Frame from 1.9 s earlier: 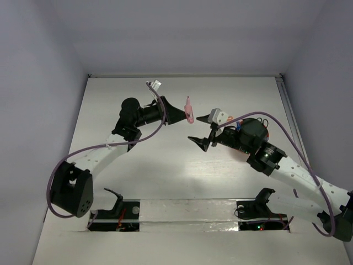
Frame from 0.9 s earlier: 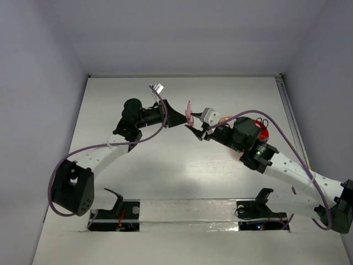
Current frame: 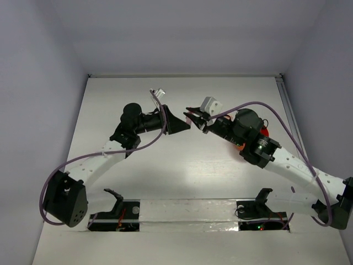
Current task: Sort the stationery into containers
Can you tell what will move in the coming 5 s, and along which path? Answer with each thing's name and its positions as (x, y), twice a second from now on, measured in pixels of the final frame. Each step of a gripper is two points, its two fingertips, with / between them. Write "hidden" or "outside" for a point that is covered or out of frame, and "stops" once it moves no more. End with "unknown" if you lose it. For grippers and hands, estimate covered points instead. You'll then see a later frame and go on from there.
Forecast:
pink highlighter: (189, 116) (187, 119) (186, 122) (186, 125) (182, 129) (183, 131) (190, 131) (191, 132) (190, 134) stops
robot's left gripper: (190, 126)/(190, 126) (187, 133)/(188, 134) (186, 133)/(187, 134) (186, 133)/(187, 134) (181, 135)/(182, 137) (188, 145)/(188, 146) (192, 134)/(193, 137) (192, 135)/(194, 137) (190, 141)/(191, 143) stops
robot's right gripper: (185, 110)/(186, 107) (185, 103)/(186, 101) (185, 105)/(185, 105) (185, 106)/(185, 106) (196, 109)/(204, 106) (189, 127)/(191, 133) (187, 125)/(188, 134) (185, 125)/(185, 131) (184, 128)/(184, 130) stops

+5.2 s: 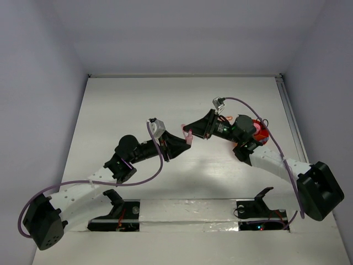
pink highlighter: (188, 135) (188, 135) (187, 135) (188, 135) (188, 135) (190, 135) (194, 134) (196, 134) (197, 134) (200, 134) (190, 145)
robot's left gripper: (189, 142)/(190, 144) (189, 143)/(190, 145) (189, 145)/(189, 147) (189, 147)/(189, 149) (189, 147)/(190, 149) (190, 147)/(190, 149) (195, 146)/(196, 147) (197, 146)/(198, 147) (198, 140)/(199, 141) (199, 143)/(200, 144) (192, 119)/(193, 120)
robot's right gripper: (183, 126)/(183, 128) (182, 126)/(182, 127) (183, 125)/(182, 126) (184, 125)/(184, 126) (184, 125)/(184, 125) (185, 125)/(185, 125) (191, 124)/(191, 123) (193, 126)/(193, 125) (193, 129)/(193, 128) (196, 134)/(197, 133) (197, 142)/(198, 141)

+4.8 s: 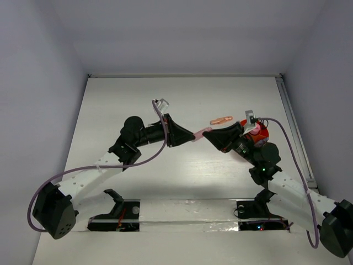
pink highlighter: (202, 134) (178, 158) (162, 173) (161, 174) (159, 174) (155, 171) (166, 161) (221, 118) hidden hidden hidden
robot's left gripper: (194, 133)/(194, 134) (197, 113)/(197, 114) (171, 113)/(172, 114) (134, 114)/(146, 120) (125, 118)/(146, 125) (117, 120)/(139, 124) (110, 120)/(133, 121) (120, 119)/(142, 123) (124, 119)/(145, 124) (124, 120)/(146, 125) (139, 120)/(159, 126)
robot's right gripper: (201, 135)/(201, 134) (190, 150)/(190, 150) (183, 152)/(183, 152) (157, 171)/(166, 163) (156, 185)/(168, 177) (149, 173)/(159, 167) (155, 170)/(158, 168) (227, 112)/(231, 113) (261, 126)/(266, 129) (263, 132)/(267, 134) (258, 129)/(267, 134)

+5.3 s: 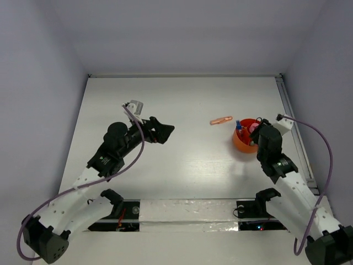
orange highlighter: (221, 120) (221, 120) (221, 120) (221, 120) (221, 120) (221, 122) (203, 124) (192, 119) (188, 121) (188, 124) (187, 125)
robot's left gripper: (158, 123)/(175, 127) (197, 124)/(206, 127) (211, 122)/(216, 127) (211, 123)/(215, 128) (212, 120)/(217, 127) (216, 123)/(217, 125) (197, 128)/(199, 130) (187, 127)/(189, 128) (183, 130)/(185, 132) stops
robot's right gripper: (258, 126)/(267, 131) (253, 126)/(253, 126) (241, 129)/(242, 129) (237, 130)/(239, 130) (235, 131)/(237, 131) (235, 131)/(237, 131) (230, 127)/(239, 127) (205, 127)/(215, 129) (187, 114)/(196, 115) (188, 110)/(193, 110) (187, 111)/(189, 111)

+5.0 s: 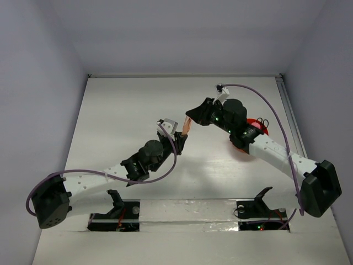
orange highlighter: (187, 125) (187, 126) (186, 124) (189, 123) (192, 123) (192, 119) (190, 108) (190, 101) (190, 98) (189, 101) (188, 103)
robot's left gripper: (183, 133)/(186, 134) (184, 133)/(187, 134) (182, 132)/(185, 133) (185, 129)/(188, 131) (188, 130)/(191, 132) (174, 122)/(183, 127) (170, 118)/(176, 126) (171, 109)/(176, 124) (182, 111)/(187, 124) (185, 110)/(189, 122) (185, 111)/(187, 119)
robot's right gripper: (187, 111)/(189, 111) (187, 113)/(189, 113) (186, 112)/(187, 112) (188, 110)/(189, 110) (193, 111)/(194, 111) (193, 107)/(195, 107) (194, 86)/(194, 85) (193, 79)/(193, 79) (196, 80)/(195, 80) (193, 82)/(192, 82) (192, 83)/(191, 83)

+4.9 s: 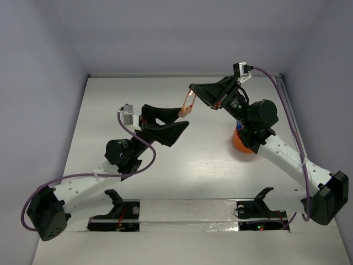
orange highlighter: (188, 103) (188, 104) (187, 105) (187, 105) (187, 108) (186, 111) (187, 115) (194, 114) (196, 120) (205, 122) (229, 114)
robot's left gripper: (184, 108)/(187, 120) (186, 114)/(187, 117) (182, 114)/(182, 116) (182, 112)/(183, 113) (183, 115)/(184, 116) (183, 117)/(184, 118) (184, 117)/(185, 118) (193, 114)/(194, 116) (197, 113)/(198, 115) (173, 121)/(185, 131) (164, 130)/(179, 139)
robot's right gripper: (192, 83)/(191, 83) (192, 85)/(191, 85) (195, 88)/(194, 88) (193, 90)/(194, 90) (191, 94)/(192, 94) (189, 101)/(189, 100) (187, 107)/(188, 106) (196, 107)/(197, 106) (197, 105)/(198, 104) (205, 108)/(206, 108) (257, 112)/(259, 113)

